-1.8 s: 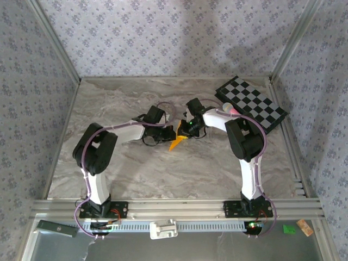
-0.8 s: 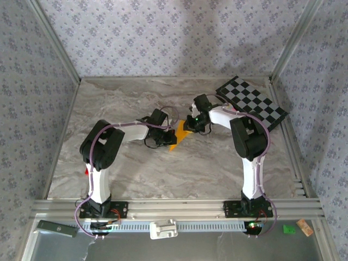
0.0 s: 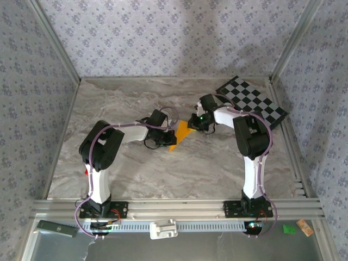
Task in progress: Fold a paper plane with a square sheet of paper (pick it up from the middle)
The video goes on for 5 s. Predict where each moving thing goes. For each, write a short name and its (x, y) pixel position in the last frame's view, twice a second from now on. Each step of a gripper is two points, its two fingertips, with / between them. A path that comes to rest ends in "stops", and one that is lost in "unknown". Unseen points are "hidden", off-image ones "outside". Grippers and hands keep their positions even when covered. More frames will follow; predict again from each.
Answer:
orange paper plane: (182, 133) (182, 132) (183, 132) (182, 132) (177, 129) (167, 127) (163, 131) (160, 135) stops
robot's left gripper: (176, 145)/(176, 145) (175, 145)/(176, 145) (156, 121)/(166, 119) (130, 130)/(144, 125) (125, 132)/(140, 126) (116, 135)/(128, 125) (125, 136)/(132, 128) (143, 139)/(149, 133) (151, 136)/(153, 134) (151, 135)/(151, 135) (145, 132)/(149, 129)
robot's right gripper: (189, 127)/(191, 128) (201, 118)/(202, 119) (193, 118)/(201, 121) (182, 130)/(192, 135) (185, 134)/(186, 135) (161, 118)/(161, 118) (160, 130)/(160, 130) (166, 132)/(167, 133) (167, 132)/(167, 132) stops

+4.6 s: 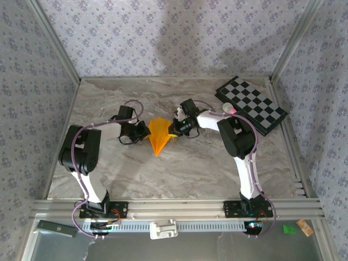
orange paper plane: (159, 134) (160, 134) (161, 135) (161, 134) (161, 132) (160, 131) (164, 116) (165, 110) stops
robot's left gripper: (150, 135)/(150, 134) (148, 132)/(152, 129) (156, 141)/(161, 139) (157, 144)/(164, 142) (157, 144)/(164, 143) (158, 141)/(159, 140) (163, 120)/(164, 120) (162, 115)/(165, 116) (159, 117)/(165, 117) (158, 117)/(165, 116) (159, 115)/(167, 114)
robot's right gripper: (169, 134)/(169, 134) (169, 134)/(169, 134) (169, 134)/(169, 134) (168, 134)/(168, 134) (167, 133)/(168, 134) (173, 124)/(180, 128) (191, 116)/(200, 120) (192, 119)/(201, 123) (192, 119)/(201, 123) (192, 119)/(201, 123) (192, 117)/(201, 120)

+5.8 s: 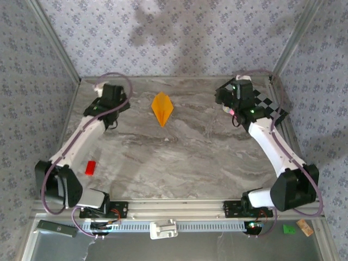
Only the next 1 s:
robot's left gripper: (101, 107)/(121, 100) (80, 137)/(99, 128) (91, 130)/(110, 126)
robot's right gripper: (222, 93)/(243, 96) (239, 122)/(258, 126) (235, 125)/(254, 127)

